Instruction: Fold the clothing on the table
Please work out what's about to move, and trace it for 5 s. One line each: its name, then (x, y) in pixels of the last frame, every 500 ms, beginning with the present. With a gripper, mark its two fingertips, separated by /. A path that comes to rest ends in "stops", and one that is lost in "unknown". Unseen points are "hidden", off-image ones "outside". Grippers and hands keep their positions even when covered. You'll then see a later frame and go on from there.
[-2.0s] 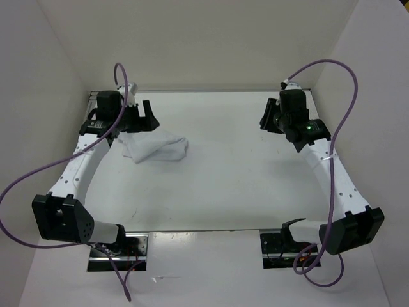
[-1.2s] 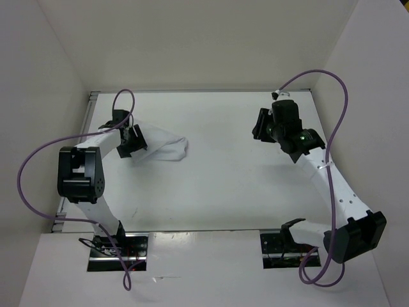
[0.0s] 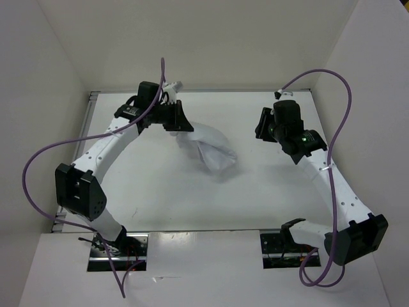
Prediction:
white cloth: (206, 146) (214, 155) (215, 157) (215, 157) (214, 157) (215, 155) (216, 154) (217, 153) (218, 147) (219, 135) (220, 123)
robot's left gripper: (192, 129)/(192, 129) (193, 132)/(198, 131) (200, 137)/(203, 136) (195, 139)/(199, 139) (189, 138)/(193, 137) (183, 141)/(189, 140) (179, 147)/(185, 147) (185, 154)/(190, 154) (191, 159)/(194, 159) (194, 136)/(194, 136) (184, 94)/(184, 94)
robot's right gripper: (256, 130)/(264, 131) (251, 138)/(258, 139) (229, 181)/(235, 183) (223, 194)/(230, 196) (229, 192)/(236, 195) (232, 192)/(232, 192) (243, 189)/(243, 189) (245, 187)/(245, 187) (246, 187)/(246, 187) (245, 159)/(245, 159) (268, 99)/(268, 99)

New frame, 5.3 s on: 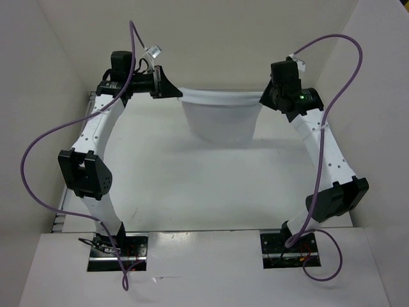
white cloth: (221, 115) (223, 98) (220, 124) (220, 106) (218, 106) (213, 159) (212, 160) (212, 161) (213, 161) (213, 161) (212, 156)
robot's left gripper: (182, 93)/(182, 93) (183, 77)/(183, 77) (173, 105)/(173, 105) (181, 94)/(181, 94) (178, 113)/(178, 113) (174, 162)/(174, 162) (179, 157)/(179, 157) (181, 149)/(184, 147) (179, 129)/(182, 126) (193, 148)/(193, 148) (191, 160)/(191, 160)
robot's right gripper: (267, 99)/(267, 99) (270, 81)/(270, 81) (279, 102)/(279, 102) (261, 98)/(261, 98) (258, 120)/(258, 120) (251, 176)/(251, 176) (247, 172)/(247, 172) (246, 155)/(251, 157) (247, 127)/(251, 129) (244, 152)/(244, 152) (214, 160)/(214, 160)

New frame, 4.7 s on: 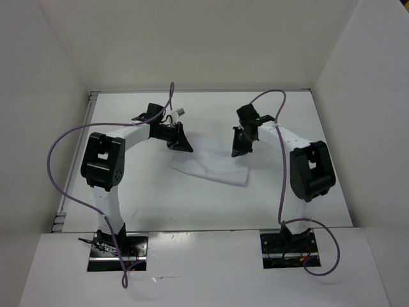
white cloth: (213, 161) (212, 153) (212, 150) (212, 150) (212, 150) (212, 148) (212, 148) (212, 148) (212, 148) (212, 148) (208, 150)
robot's left gripper: (193, 151)/(193, 151) (190, 161)/(190, 161) (188, 165)/(188, 165) (189, 157)/(189, 157) (187, 157)/(187, 157) (187, 159)/(187, 159) (187, 159)/(187, 159) (190, 136)/(190, 136) (192, 135)/(192, 135) (191, 137)/(191, 137) (203, 145)/(203, 145)
robot's right gripper: (232, 156)/(232, 156) (213, 153)/(213, 153) (217, 139)/(223, 139) (210, 132)/(216, 130) (212, 142)/(212, 142) (212, 134)/(212, 134) (215, 128)/(220, 126) (258, 126)/(268, 128) (251, 148)/(257, 152) (244, 149)/(249, 152) (239, 155)/(239, 155)

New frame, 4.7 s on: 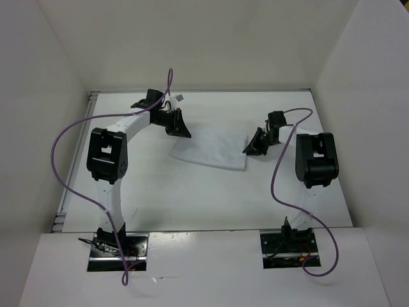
white cloth: (211, 148) (207, 150) (207, 150) (210, 145) (212, 142) (213, 141) (215, 140) (217, 139) (215, 138) (214, 136) (211, 136)
robot's left gripper: (191, 136)/(191, 136) (204, 157)/(204, 157) (201, 163)/(201, 163) (203, 163)/(203, 163) (208, 148)/(208, 148) (211, 153)/(211, 153) (217, 163)/(217, 163) (224, 169)/(224, 169) (189, 129)/(189, 129) (185, 146)/(185, 146) (192, 151)/(192, 151)
robot's right gripper: (244, 153)/(245, 153) (239, 154)/(239, 154) (239, 154)/(239, 154) (240, 142)/(240, 142) (239, 132)/(239, 132) (239, 132)/(239, 132) (238, 132)/(238, 132) (236, 126)/(236, 126) (236, 124)/(236, 124) (236, 124)/(236, 124) (211, 121)/(211, 121)

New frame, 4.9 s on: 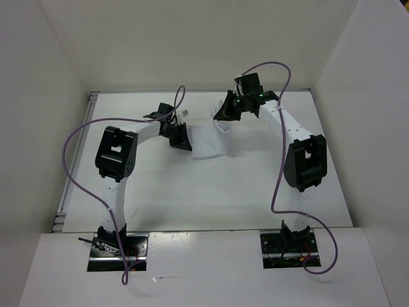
white cloth: (212, 136) (210, 141) (209, 144) (207, 145) (206, 145) (206, 145) (206, 146) (204, 148) stops
robot's left gripper: (192, 150)/(192, 150) (193, 153)/(193, 153) (193, 153)/(193, 153) (192, 153)/(192, 153) (180, 129)/(180, 129) (191, 121)/(191, 121) (192, 125)/(192, 125) (188, 146)/(188, 146) (188, 147)/(188, 147) (188, 147)/(188, 147) (187, 140)/(189, 139)
robot's right gripper: (215, 119)/(215, 119) (203, 130)/(203, 130) (195, 141)/(195, 141) (191, 144)/(194, 145) (185, 134)/(186, 134) (201, 137)/(201, 137) (197, 162)/(197, 162) (195, 160)/(195, 160) (197, 162)/(197, 162) (197, 169)/(197, 169) (200, 146)/(204, 147)

